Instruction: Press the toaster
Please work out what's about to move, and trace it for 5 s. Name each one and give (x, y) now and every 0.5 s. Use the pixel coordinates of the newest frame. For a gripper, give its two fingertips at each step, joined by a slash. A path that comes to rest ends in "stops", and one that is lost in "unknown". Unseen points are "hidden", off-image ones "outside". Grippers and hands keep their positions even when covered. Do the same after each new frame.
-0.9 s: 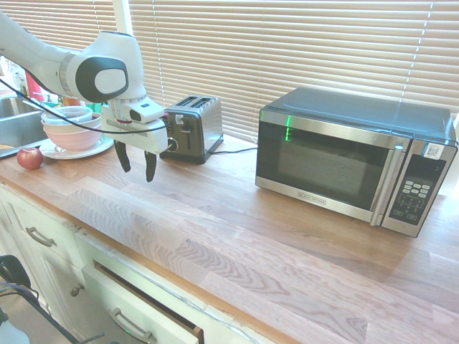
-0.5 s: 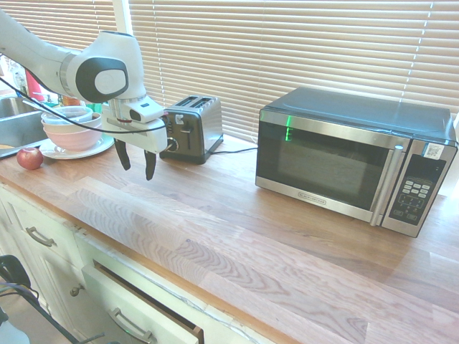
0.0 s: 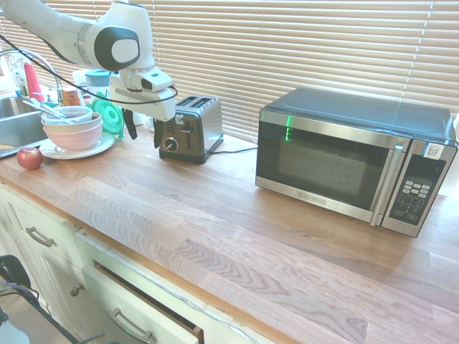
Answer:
toaster lever: (186, 130) (186, 130) (186, 130) (186, 130) (186, 130) (186, 130) (186, 130) (186, 131) (186, 133) (186, 136) (186, 140)
robot gripper: (134, 139)/(156, 148) (148, 128)/(170, 136) (161, 116)/(183, 124) (172, 107)/(193, 114) (174, 109)/(193, 116) (177, 112)/(191, 117) (182, 115)/(189, 118) (186, 119)/(188, 120) (186, 128)/(188, 128) (185, 134)/(188, 135) (185, 138)/(187, 139)

